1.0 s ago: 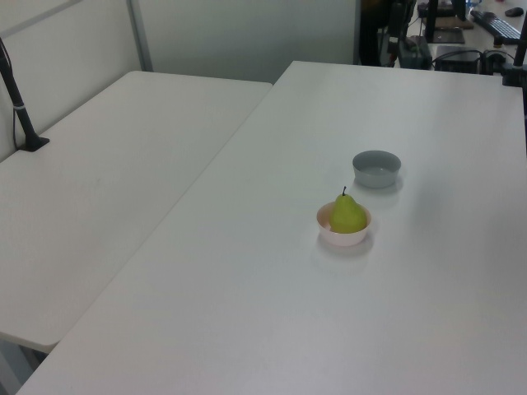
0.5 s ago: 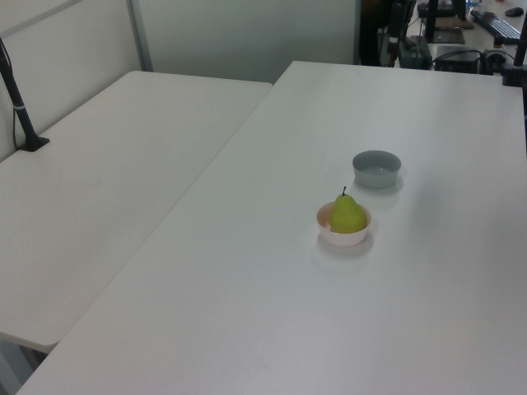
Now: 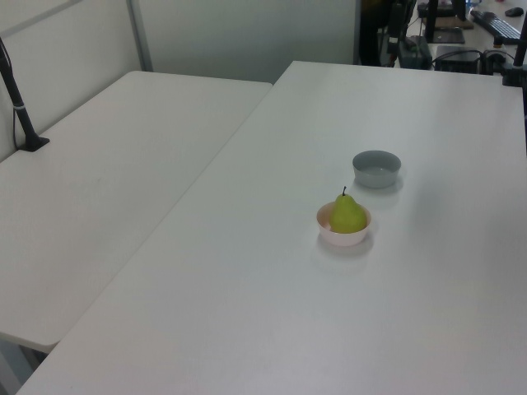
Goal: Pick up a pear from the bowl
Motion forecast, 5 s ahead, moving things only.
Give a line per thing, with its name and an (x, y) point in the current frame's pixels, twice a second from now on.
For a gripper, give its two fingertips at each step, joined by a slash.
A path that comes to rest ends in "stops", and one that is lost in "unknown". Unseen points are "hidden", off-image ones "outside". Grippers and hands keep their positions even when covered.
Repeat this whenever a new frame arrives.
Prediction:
green pear: (348, 216) (348, 216) (348, 216) (348, 216) (348, 216) (348, 216) (348, 216) (346, 212) (344, 186) (354, 129) (368, 88)
gripper: (400, 41)/(392, 53) (393, 50)/(397, 64) (389, 68)/(401, 81) (368, 119)/(371, 137) (353, 166)/(353, 187) (351, 199)/(350, 221) (348, 208)/(347, 225) (347, 208)/(346, 222) (343, 182)/(341, 196) (354, 124)/(352, 135) (374, 75)/(377, 85)

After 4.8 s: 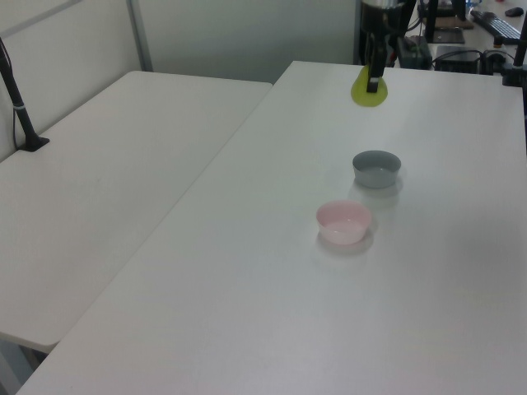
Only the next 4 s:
green pear: (369, 87) (367, 89) (362, 103) (362, 119) (364, 126) stops
gripper: (368, 83)/(370, 93) (376, 80)/(379, 88) (360, 99)/(359, 109) (365, 115)/(362, 124) (366, 121)/(363, 130) (367, 118)/(363, 129) (369, 96)/(365, 108) (394, 49)/(384, 61) (411, 32)/(401, 42)

